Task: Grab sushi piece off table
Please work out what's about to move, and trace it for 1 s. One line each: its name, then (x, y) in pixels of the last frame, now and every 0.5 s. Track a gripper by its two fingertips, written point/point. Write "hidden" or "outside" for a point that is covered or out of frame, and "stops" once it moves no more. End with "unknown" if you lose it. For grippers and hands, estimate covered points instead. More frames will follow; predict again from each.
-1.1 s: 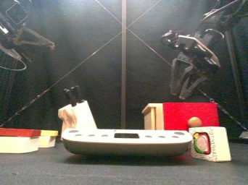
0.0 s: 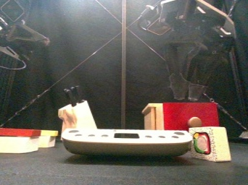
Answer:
right gripper: (179, 99)/(193, 100) (199, 116)/(213, 118) (202, 136)/(218, 136)

